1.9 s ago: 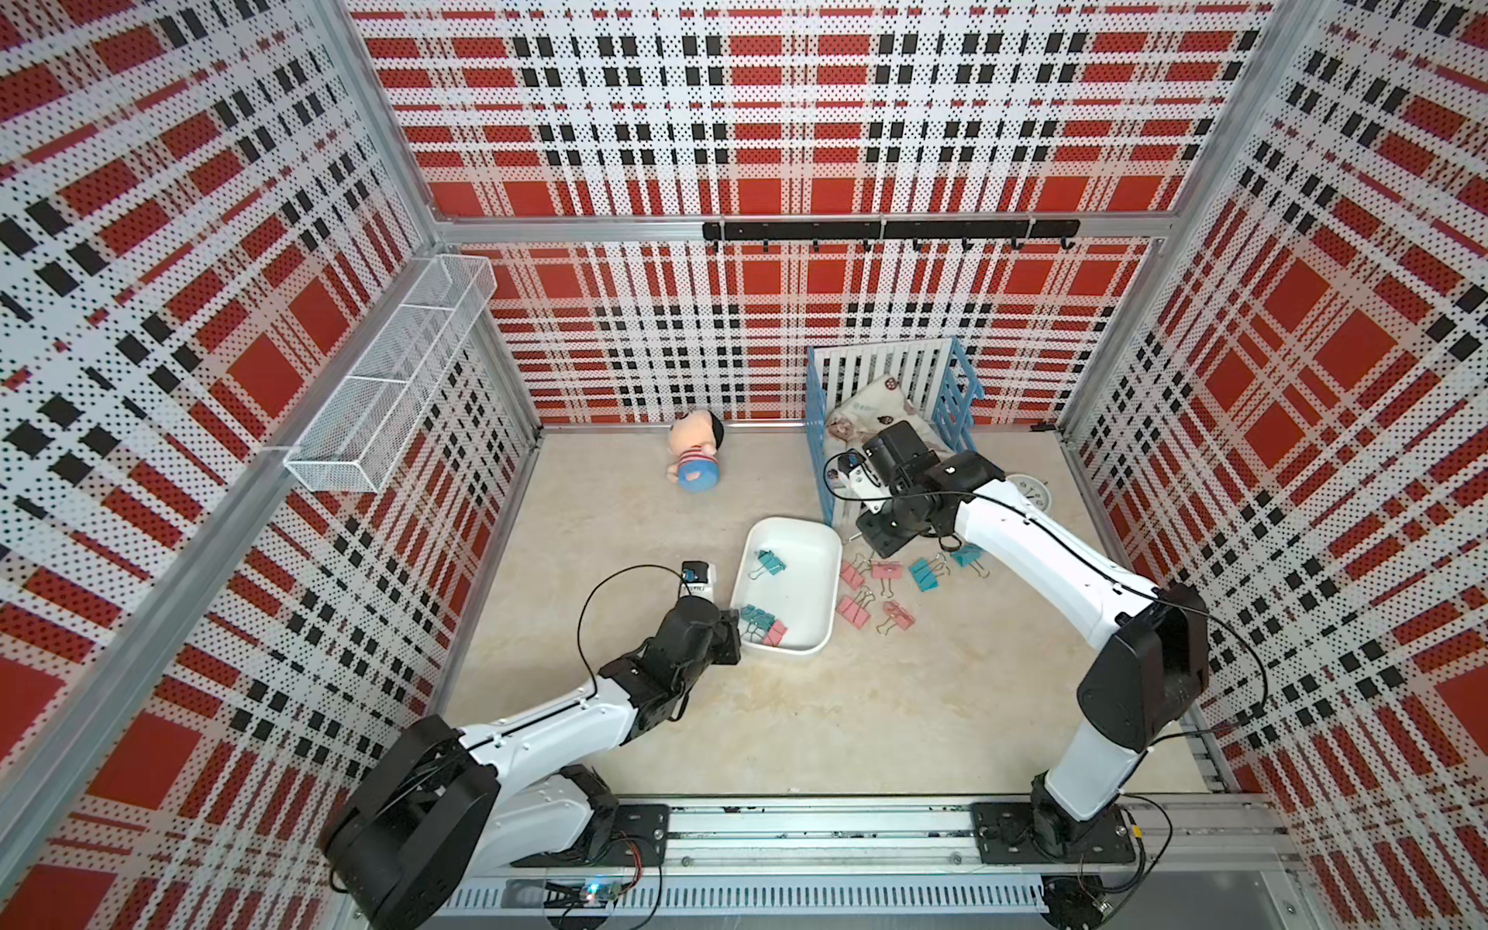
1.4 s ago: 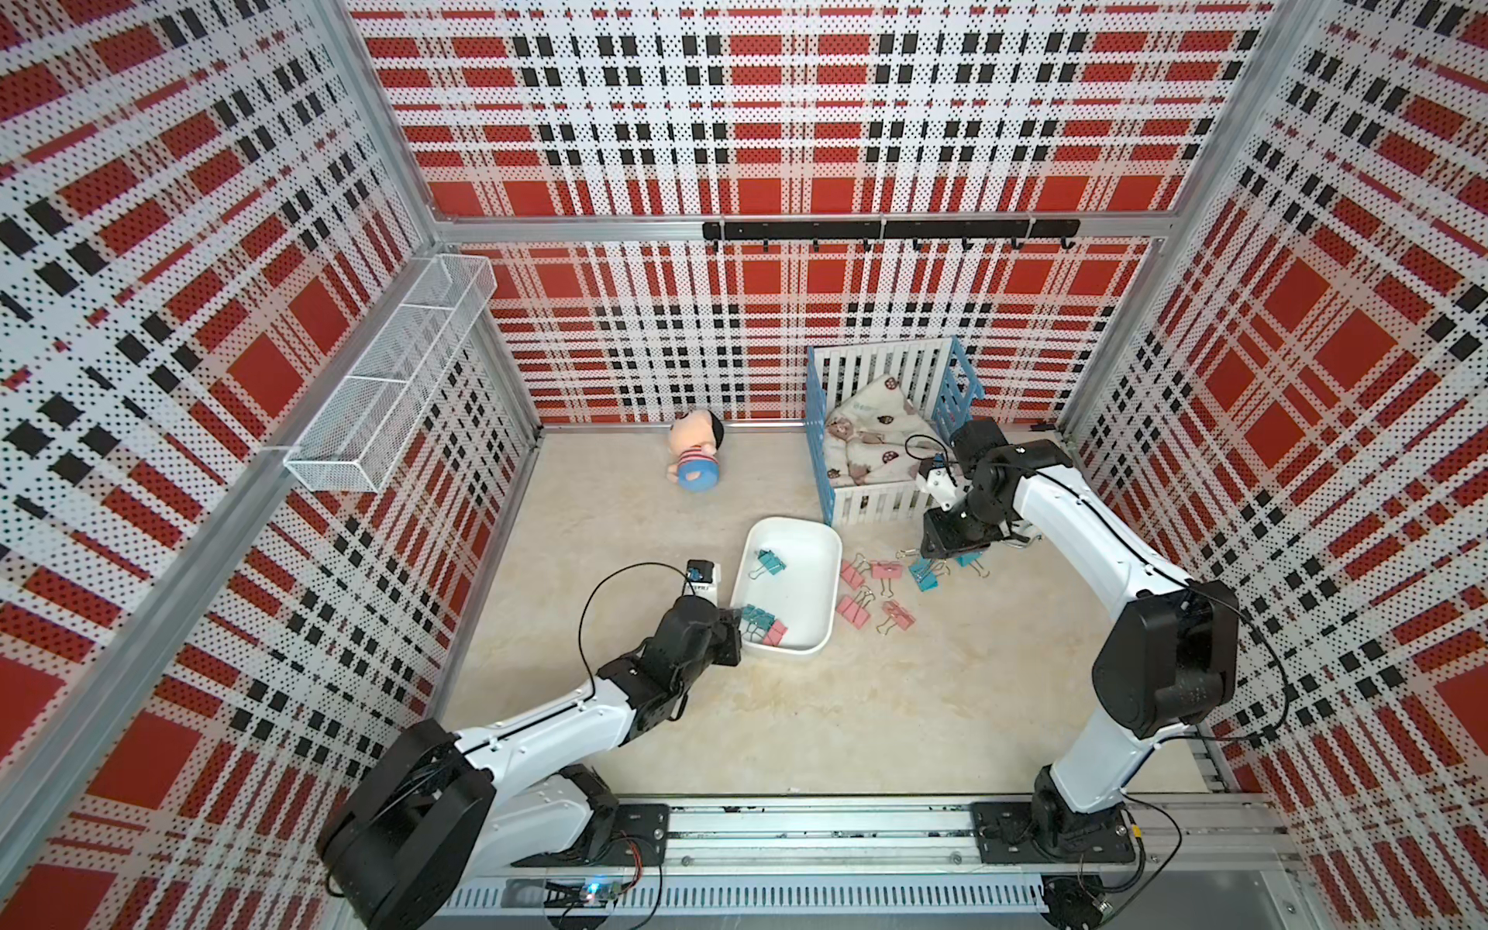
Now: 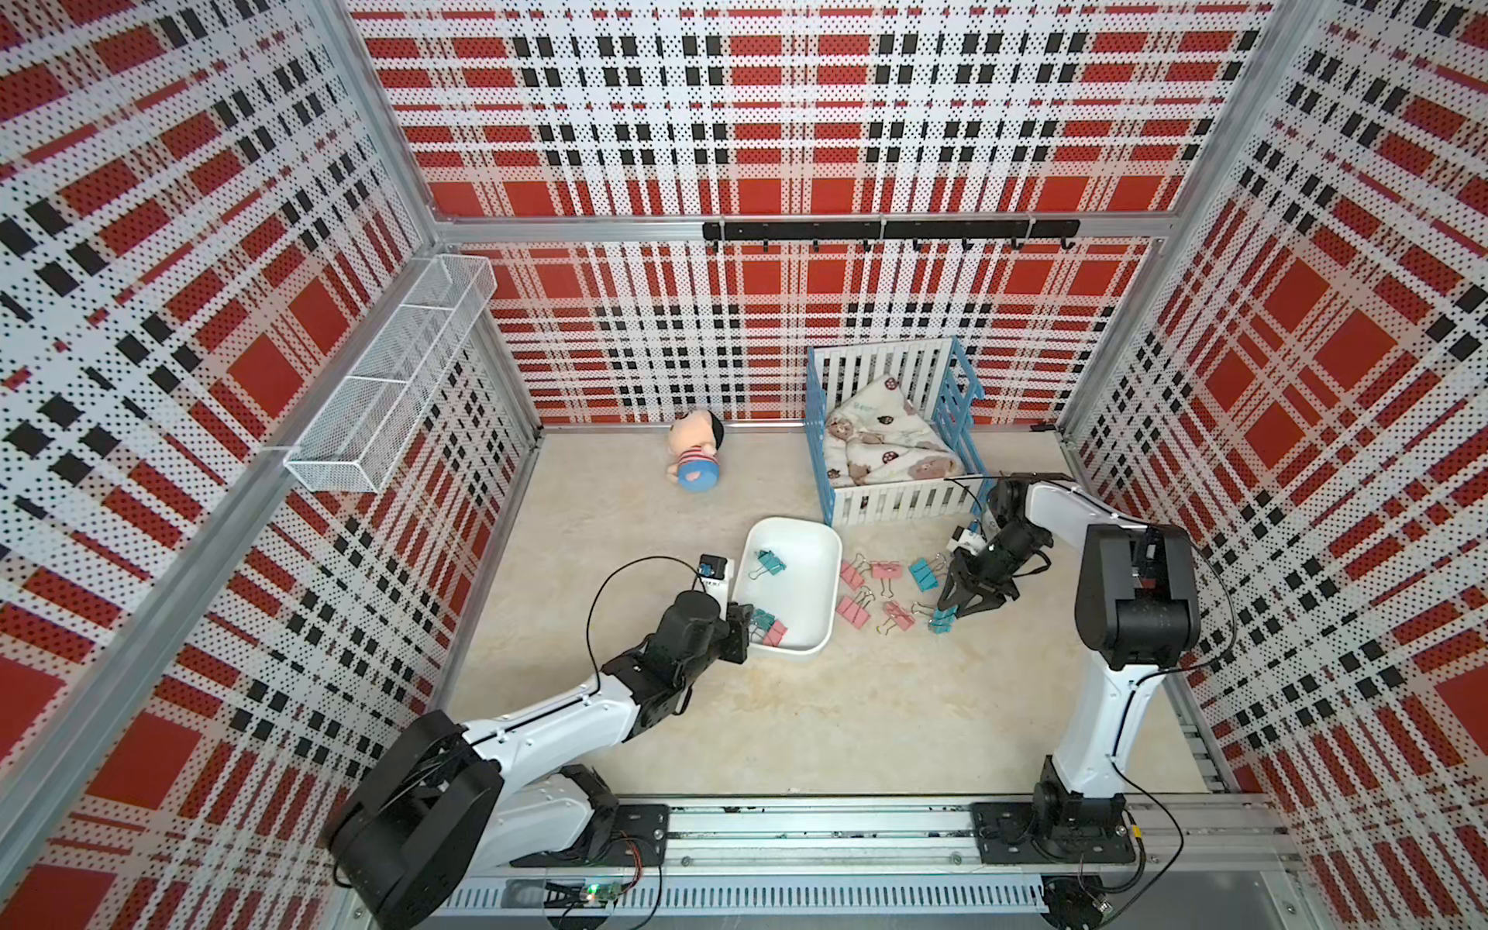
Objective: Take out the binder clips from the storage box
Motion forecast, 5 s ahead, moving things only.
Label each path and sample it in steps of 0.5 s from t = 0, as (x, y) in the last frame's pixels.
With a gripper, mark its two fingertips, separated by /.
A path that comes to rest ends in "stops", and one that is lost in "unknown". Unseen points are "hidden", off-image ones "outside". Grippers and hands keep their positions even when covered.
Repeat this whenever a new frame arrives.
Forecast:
robot's right gripper: (943, 608)/(959, 615) (944, 604)/(959, 611) (945, 590)/(963, 598) (944, 582)/(965, 590) (937, 558)/(959, 564) (815, 549)/(835, 537) (783, 545)/(800, 531) (770, 554)/(786, 539) (767, 563)/(780, 549) stops

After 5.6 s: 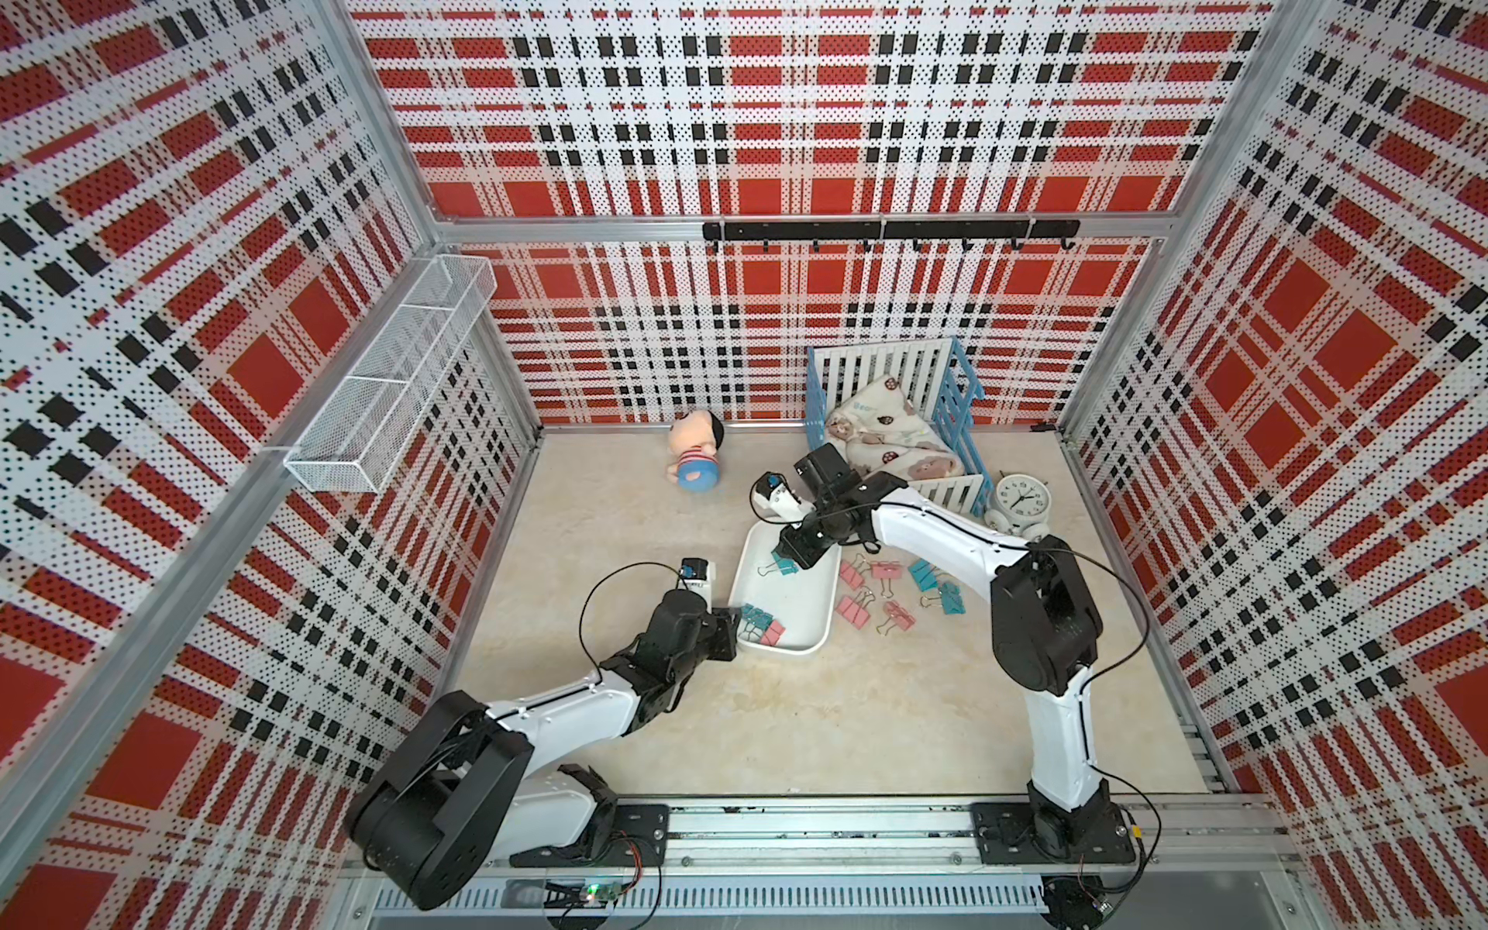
teal binder clip: (784, 565) (867, 532) (951, 558) (971, 574) (981, 584) (982, 591) (984, 592) (986, 598) (988, 598) (988, 598) hidden
robot's right gripper: (781, 551)/(785, 547) (867, 522)/(872, 520) (960, 547)/(965, 547) (988, 569)/(992, 571) (994, 580)/(998, 584) (996, 586)/(999, 590) (1000, 597)/(1006, 603) (1003, 602)/(1011, 610) (877, 523)/(891, 521) (783, 571)/(797, 562) (758, 610)/(769, 596)

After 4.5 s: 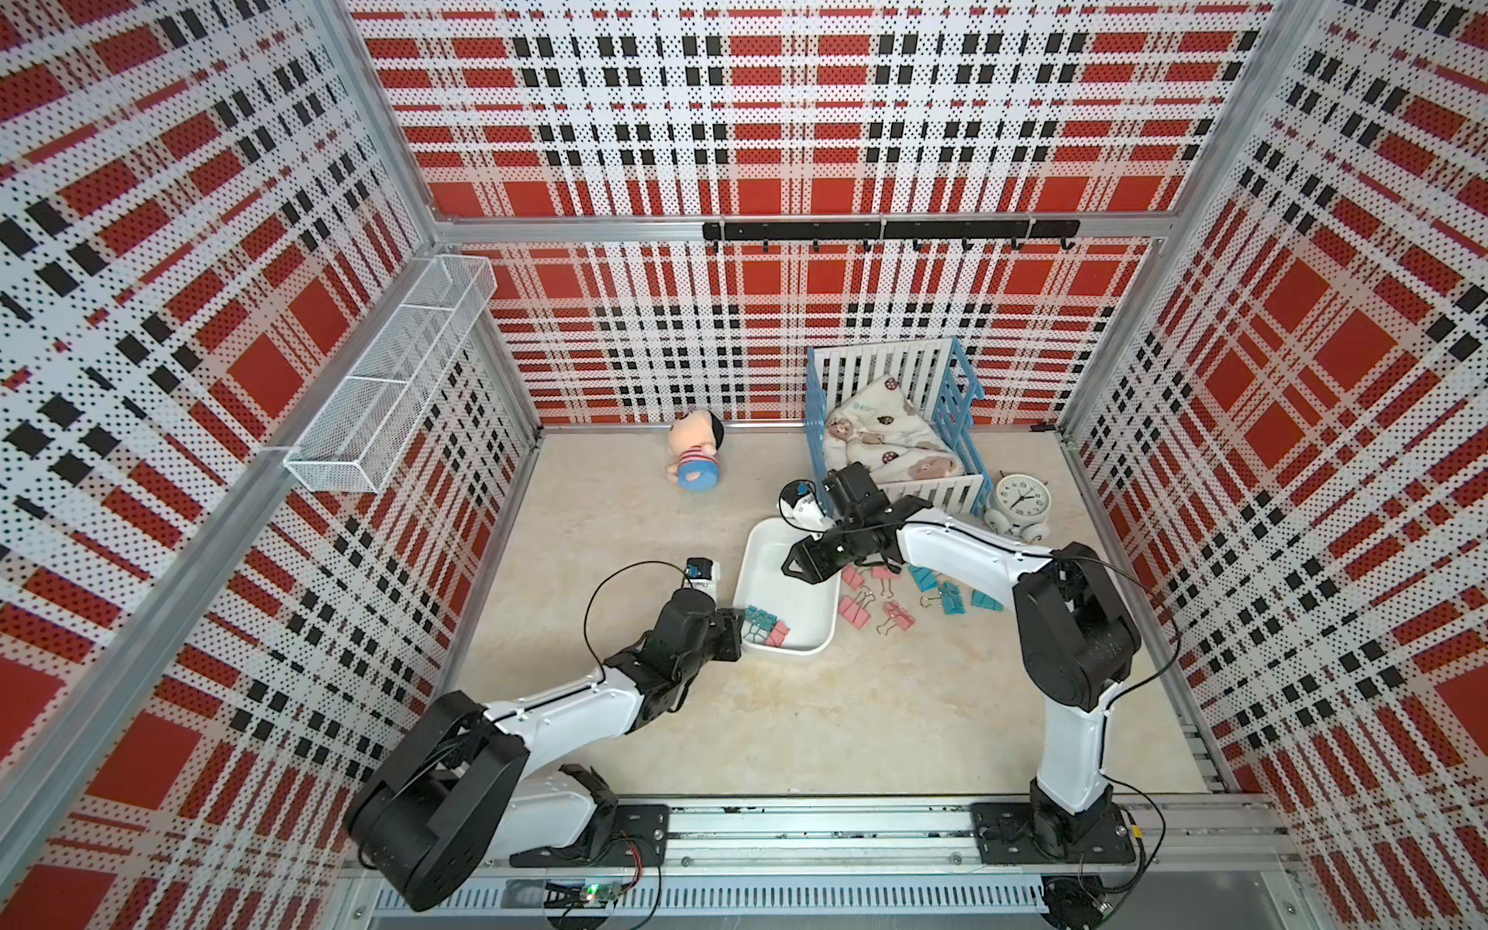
robot's right gripper: (783, 571)/(797, 562) (758, 610)/(769, 596) (756, 625)/(766, 611) (754, 625)/(761, 615) (764, 612)/(768, 607) (765, 608)/(776, 596) (744, 607)/(755, 591) (747, 613)/(757, 597) (753, 608)/(759, 599) (761, 589)/(763, 586) (798, 545)/(800, 543)

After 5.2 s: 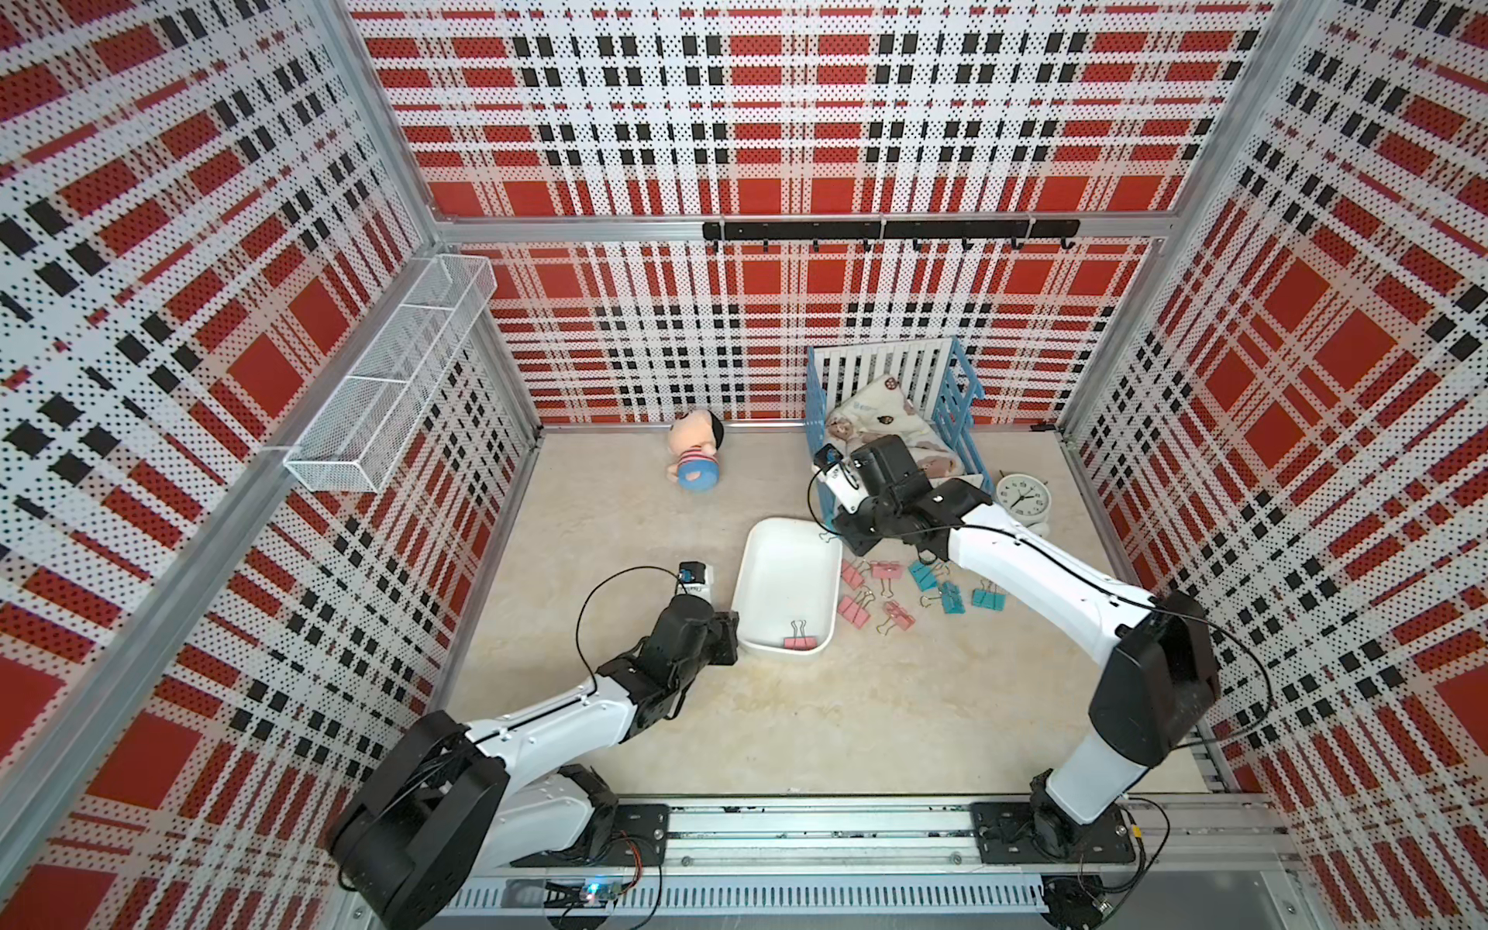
robot's right gripper: (842, 518)/(844, 516) (959, 526)/(962, 525) (972, 529)/(974, 528) (996, 540)/(999, 540) (1023, 562)/(1026, 562) (1028, 569)/(1031, 569) (1031, 571)/(1034, 570) (1019, 575)/(1027, 574) (1001, 564)/(1018, 560) (885, 527)/(903, 519) (797, 594)/(809, 581)

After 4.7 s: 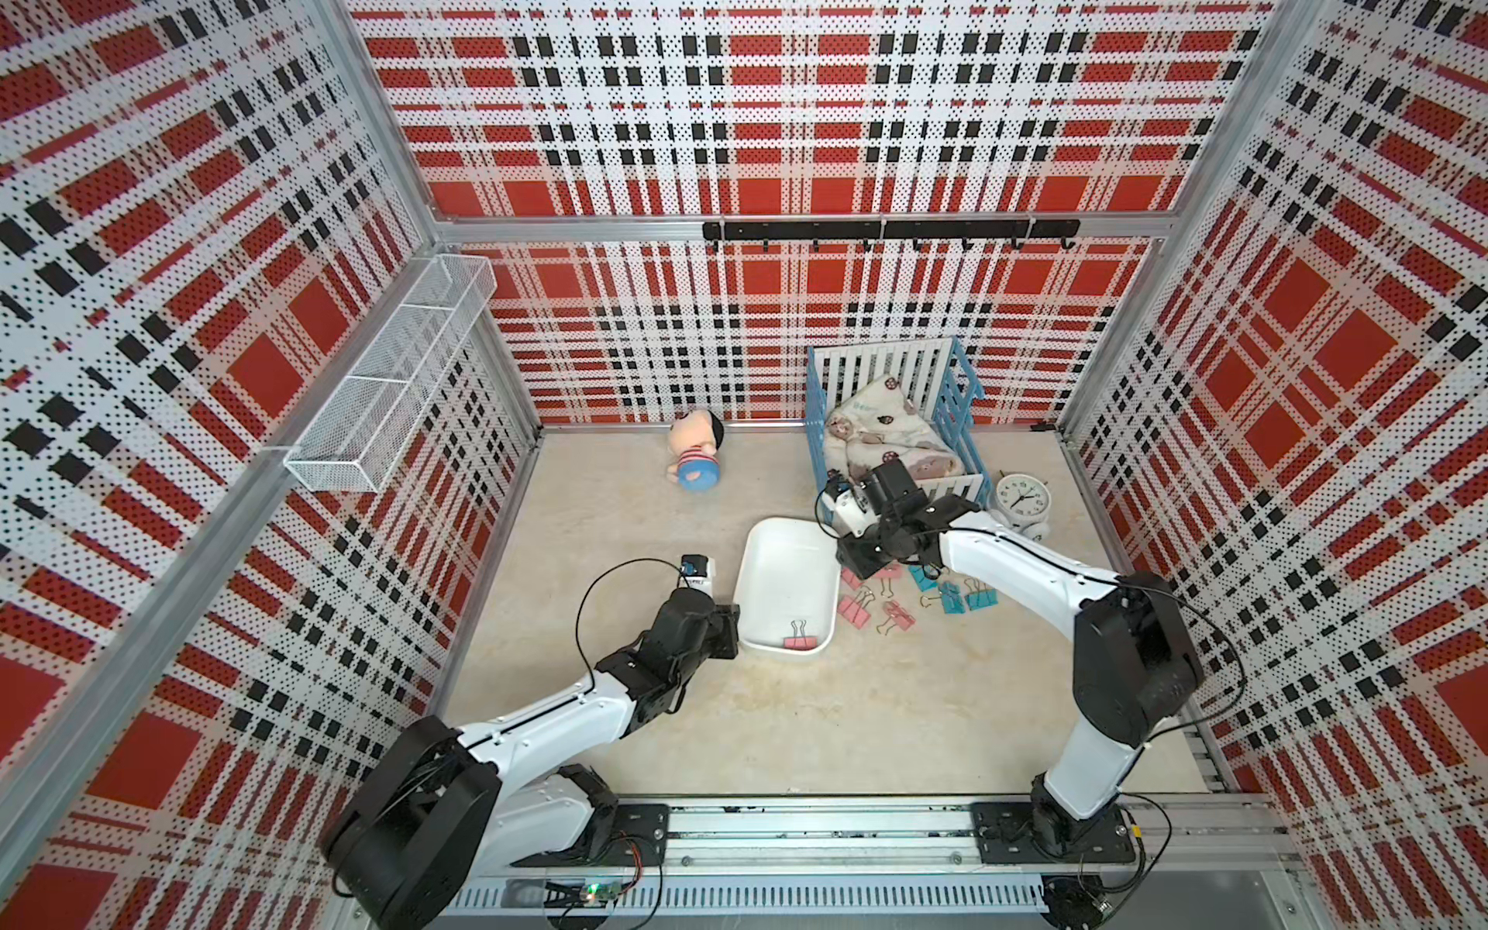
pink binder clip: (800, 639) (800, 639) (800, 639) (800, 639) (804, 610) (844, 584) (863, 639) (863, 653) stops
robot's right gripper: (837, 559)/(852, 549) (788, 600)/(800, 587) (793, 618)/(803, 604) (792, 629)/(799, 620) (797, 606)/(798, 604) (842, 572)/(844, 570) (864, 627)/(866, 625) (865, 637)/(867, 636) (862, 635)/(864, 634) (861, 637)/(866, 636) (865, 632)/(877, 629)

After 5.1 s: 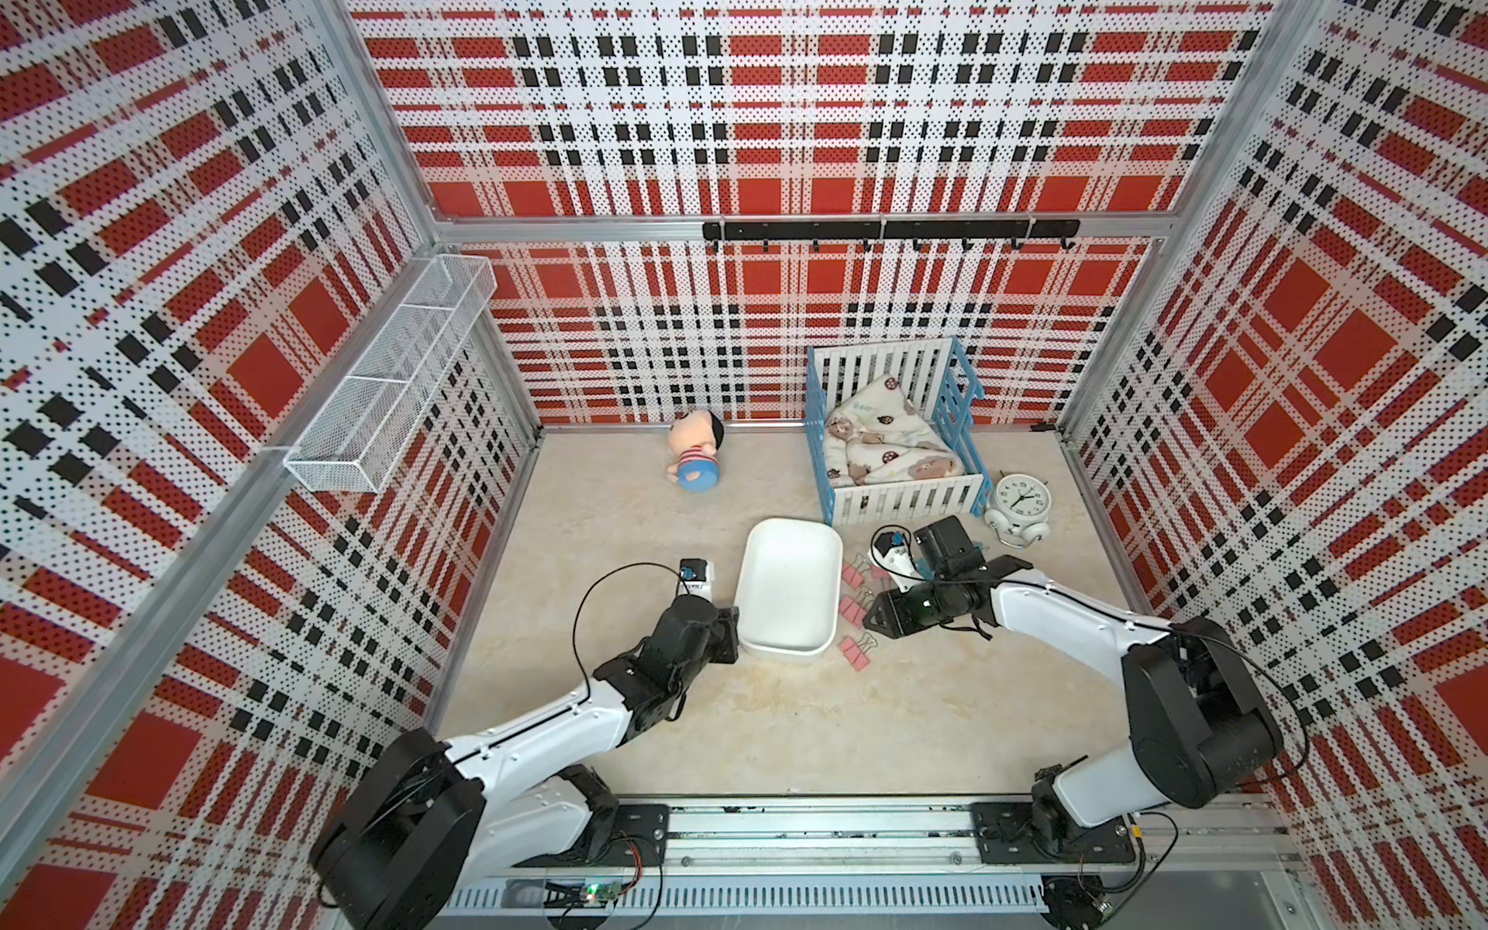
robot's left gripper: (716, 611)/(737, 612) (684, 591)/(710, 589) (594, 576)/(642, 560) (510, 605)/(568, 568) (539, 575)/(595, 549) (559, 559)/(618, 540) stops
robot's right gripper: (865, 623)/(879, 620) (865, 587)/(912, 571) (962, 529)/(1024, 534) (980, 540)/(1039, 550) stops

